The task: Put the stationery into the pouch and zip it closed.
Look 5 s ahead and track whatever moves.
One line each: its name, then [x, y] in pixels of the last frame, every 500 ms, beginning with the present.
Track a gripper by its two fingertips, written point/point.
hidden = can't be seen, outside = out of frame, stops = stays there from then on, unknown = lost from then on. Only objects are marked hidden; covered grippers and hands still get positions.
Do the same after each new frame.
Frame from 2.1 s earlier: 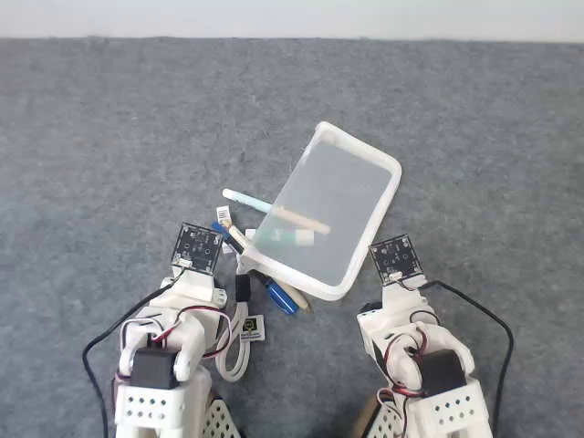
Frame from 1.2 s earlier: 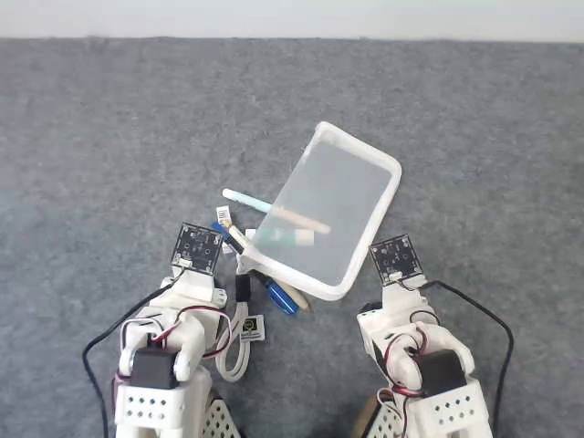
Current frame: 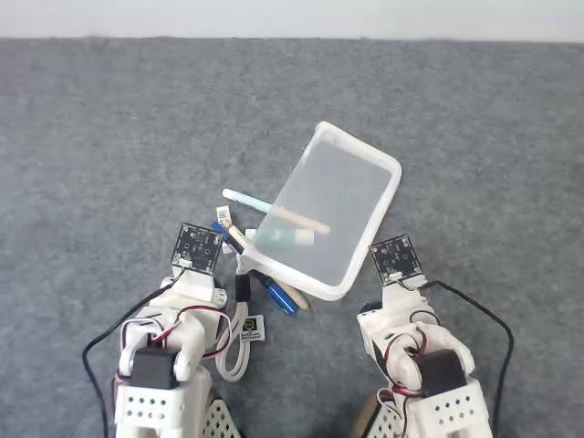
translucent white zip pouch: [323, 211] [323, 211] [323, 211] [323, 211] [323, 211] [323, 211] [323, 211] [323, 211] [322, 212] [326, 207] [343, 195]
left gripper: [204, 268]/[214, 272] [204, 268]/[213, 272] [202, 267]/[211, 271] [177, 264]/[191, 267] [159, 264]/[187, 265] [154, 264]/[190, 263] [151, 264]/[190, 263] [148, 264]/[190, 263] [147, 264]/[190, 263] [147, 264]/[191, 263] [151, 260]/[215, 257]
right gripper: [372, 301]/[382, 297] [372, 301]/[382, 297] [372, 301]/[382, 297] [365, 275]/[374, 271] [320, 264]/[329, 259] [281, 274]/[295, 267] [260, 284]/[282, 273] [240, 294]/[269, 278] [243, 295]/[260, 285] [265, 286]/[274, 280] [291, 260]/[300, 254]

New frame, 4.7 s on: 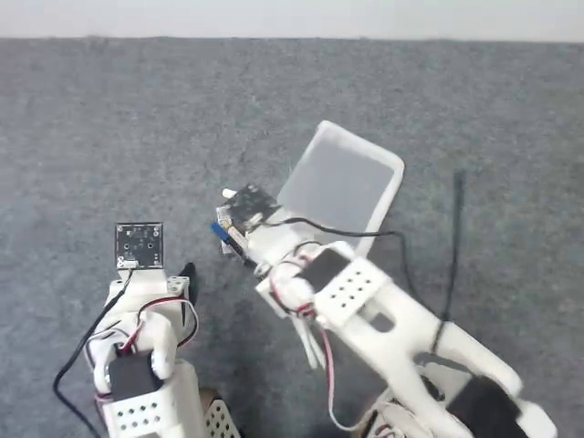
translucent white zip pouch: [329, 203] [352, 190] [359, 190] [361, 186] [341, 189] [322, 191] [286, 182] [269, 179] [271, 183] [276, 189] [280, 205]
left gripper: [147, 264]/[192, 263] [153, 258]/[230, 254] [209, 228]/[277, 243] [234, 215]/[298, 240] [237, 214]/[276, 230] [241, 212]/[254, 221] [218, 208]/[226, 212] [201, 206]/[209, 209] [197, 206]/[220, 213] [195, 205]/[238, 218] [210, 213]/[237, 226]
right gripper: [276, 280]/[286, 274] [300, 247]/[309, 241] [304, 248]/[312, 241] [308, 248]/[317, 241] [303, 252]/[311, 245] [298, 256]/[306, 248] [313, 246]/[322, 237] [330, 235]/[340, 227] [330, 237]/[341, 229] [326, 242]/[339, 234] [318, 268]/[333, 252]

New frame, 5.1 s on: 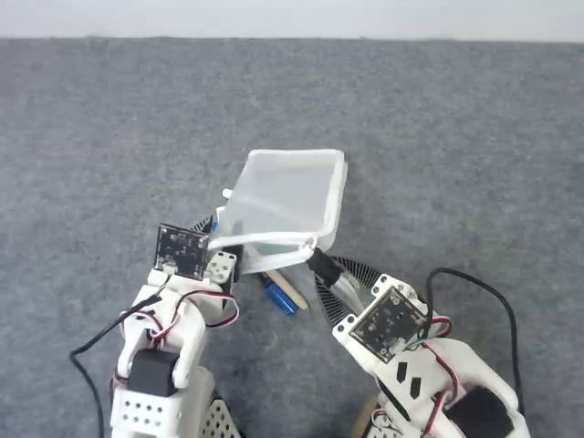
translucent white zip pouch: [281, 209] [266, 209] [241, 199] [200, 192] [154, 190] [128, 191] [113, 193] [107, 194] [109, 193] [154, 179] [188, 165]
pastel blue and pink pen: [276, 212] [276, 212] [276, 212] [276, 213] [275, 214] [274, 214] [274, 214] [273, 215] [279, 211] [300, 199] [300, 169]
green and white glue stick: [279, 238] [279, 238] [279, 238] [279, 238] [279, 238] [279, 238] [279, 238] [279, 239] [278, 247] stops
left gripper: [214, 215]/[235, 227] [206, 213]/[216, 222] [180, 197]/[191, 201] [138, 191]/[149, 191] [93, 198]/[103, 194] [70, 205]/[78, 200] [56, 211]/[65, 206] [51, 214]/[59, 208] [53, 211]/[62, 206] [94, 190]/[103, 185] [126, 166]/[136, 163]
right gripper: [316, 275]/[331, 256] [337, 253]/[382, 219] [343, 243]/[390, 212] [340, 246]/[385, 218] [318, 245]/[359, 218] [291, 236]/[326, 210] [266, 226]/[295, 202] [256, 219]/[273, 203] [260, 208]/[271, 198] [283, 187]/[295, 179] [285, 157]/[300, 150]

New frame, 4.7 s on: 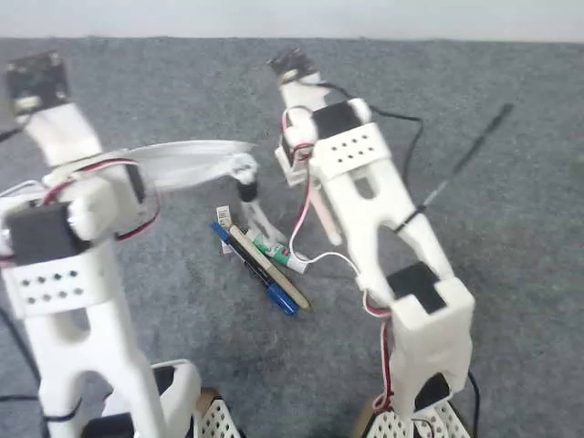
translucent white zip pouch: [182, 170] [192, 162] [202, 154] [205, 151] [205, 151] [205, 151] [205, 151] [206, 151] [197, 149] [146, 142] [122, 146]
pastel blue and pink pen: [312, 193] [292, 153] [273, 114] [246, 94] [216, 86] [185, 78] hidden hidden hidden hidden hidden
left gripper: [120, 176]/[130, 172] [131, 159]/[141, 156] [142, 143]/[152, 140] [146, 136]/[156, 133] [146, 136]/[156, 133] [146, 136]/[156, 133] [146, 136]/[156, 133] [146, 136]/[156, 133] [135, 135]/[145, 132] [86, 134]/[96, 130] [62, 142]/[71, 137]
right gripper: [297, 176]/[308, 170] [278, 145]/[294, 137] [259, 113]/[280, 104] [233, 92]/[255, 83] [200, 78]/[222, 69] [168, 64]/[190, 56] [189, 89]/[215, 72] [209, 113]/[239, 89] [228, 144]/[260, 117] [253, 209]/[285, 183] [259, 247]/[287, 223]

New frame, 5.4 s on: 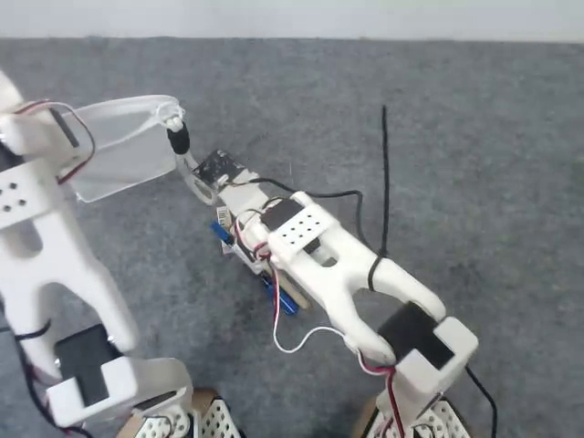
translucent white zip pouch: [120, 147] [120, 147] [122, 146] [125, 146] [128, 145] [175, 139] [188, 139] [192, 139] [193, 137] [189, 138] [188, 141]
green and white glue stick: hidden hidden hidden hidden [287, 220] [268, 174] [218, 126] [180, 100] [181, 99] [186, 103] hidden
left gripper: [60, 142]/[69, 138] [60, 142]/[69, 138] [62, 142]/[71, 137] [65, 141]/[74, 136] [68, 140]/[77, 135] [114, 129]/[124, 126] [126, 128]/[136, 125] stops
right gripper: [257, 255]/[283, 232] [263, 254]/[281, 237] [268, 247]/[284, 233] [274, 237]/[290, 223] [280, 226]/[297, 214] [254, 182]/[279, 167] [204, 137]/[231, 117] [166, 109]/[192, 89] [168, 105]/[192, 89] [181, 112]/[203, 94] [195, 118]/[219, 97]

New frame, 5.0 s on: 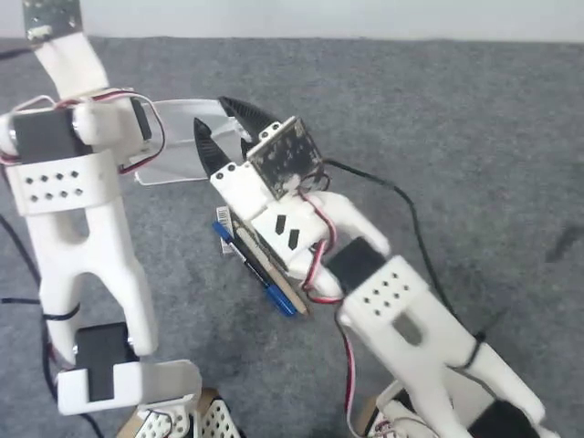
translucent white zip pouch: [188, 141] [162, 143] [107, 154] [107, 154] [110, 153] [115, 151] [126, 149] [157, 146] [189, 143] stops
blue and black marker: [255, 268] [255, 268] [255, 268] [255, 268] [256, 267] [258, 266] [261, 253] [267, 193] [273, 133] [230, 73] [197, 70]
left gripper: [130, 128]/[140, 125] [102, 130]/[112, 127] [49, 146]/[58, 141] [49, 146]/[58, 141] [52, 145]/[61, 140] [57, 143]/[66, 138] [66, 140]/[75, 136] [97, 134]/[106, 131] [127, 129]/[137, 126] stops
right gripper: [195, 118]/[219, 97] [231, 180]/[258, 159] [245, 239]/[273, 218] [239, 257]/[264, 238] [239, 262]/[259, 246] [244, 258]/[258, 247] [250, 244]/[259, 236] [258, 184]/[267, 177] [266, 125]/[276, 117] [223, 63]/[235, 55] [190, 60]/[201, 54]

